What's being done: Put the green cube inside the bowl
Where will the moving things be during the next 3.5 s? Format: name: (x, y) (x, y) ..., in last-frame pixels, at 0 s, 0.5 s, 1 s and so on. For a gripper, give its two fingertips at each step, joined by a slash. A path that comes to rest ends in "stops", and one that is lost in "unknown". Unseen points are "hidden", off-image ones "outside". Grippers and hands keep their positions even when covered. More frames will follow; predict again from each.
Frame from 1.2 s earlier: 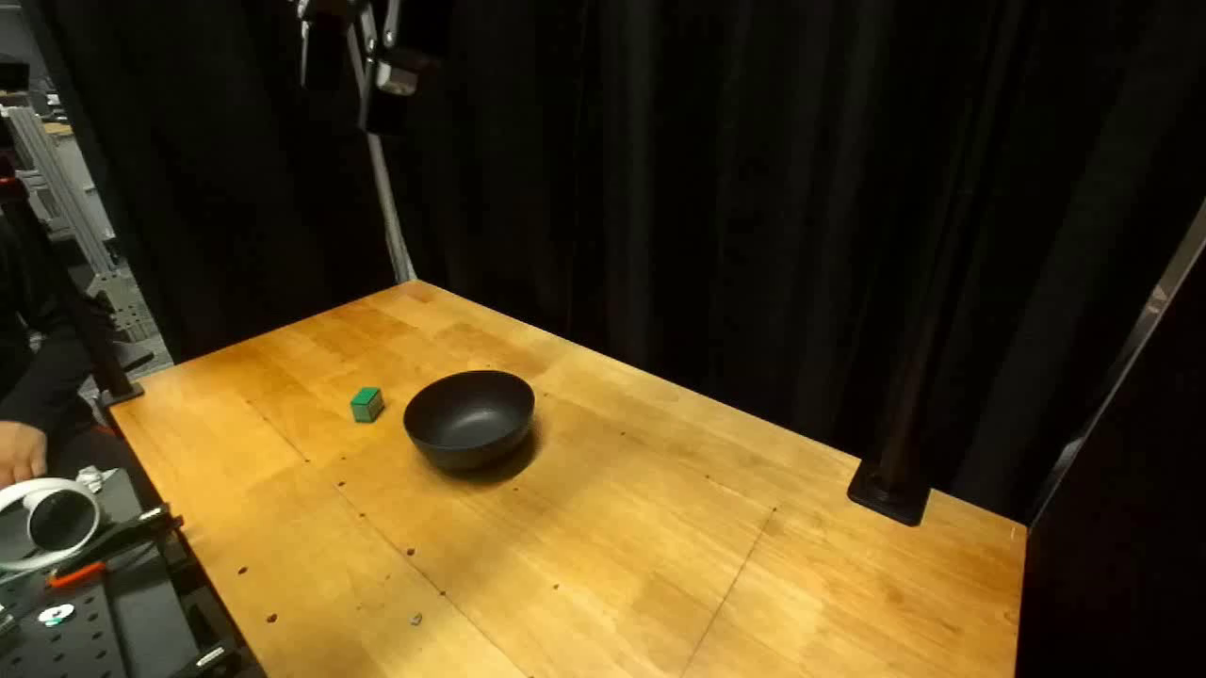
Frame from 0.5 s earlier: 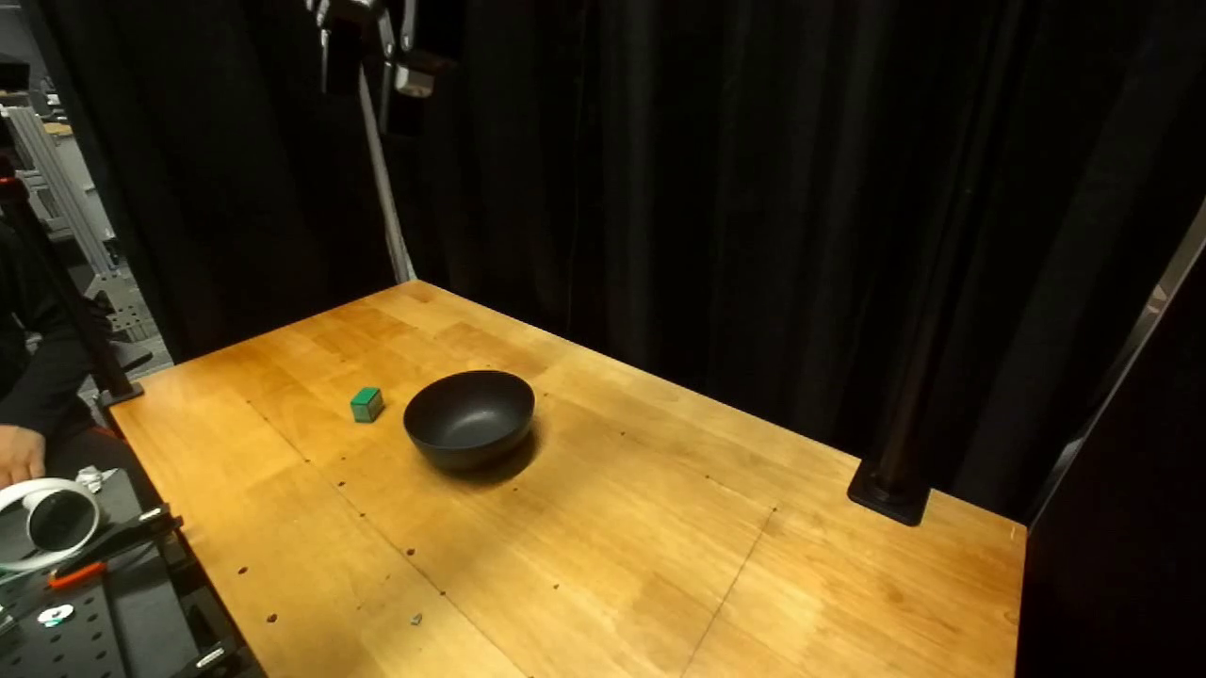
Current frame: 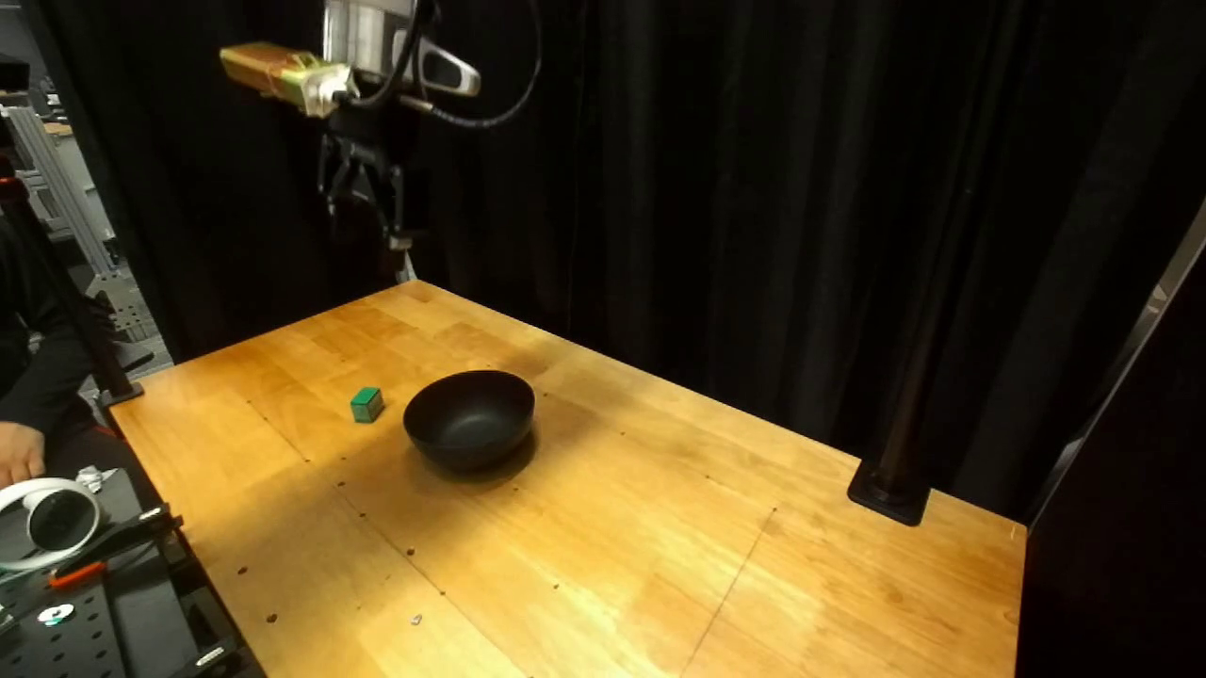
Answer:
green cube: (367, 405) (367, 405) (367, 405) (367, 405) (369, 406) (389, 413) (422, 424) (454, 435)
gripper: (393, 272)/(347, 246) (356, 338)/(315, 313) (347, 368)/(310, 340) (384, 404)/(346, 383) (387, 419)/(363, 407) (384, 408)/(371, 401) (459, 361)/(448, 355) (483, 384)/(462, 369)

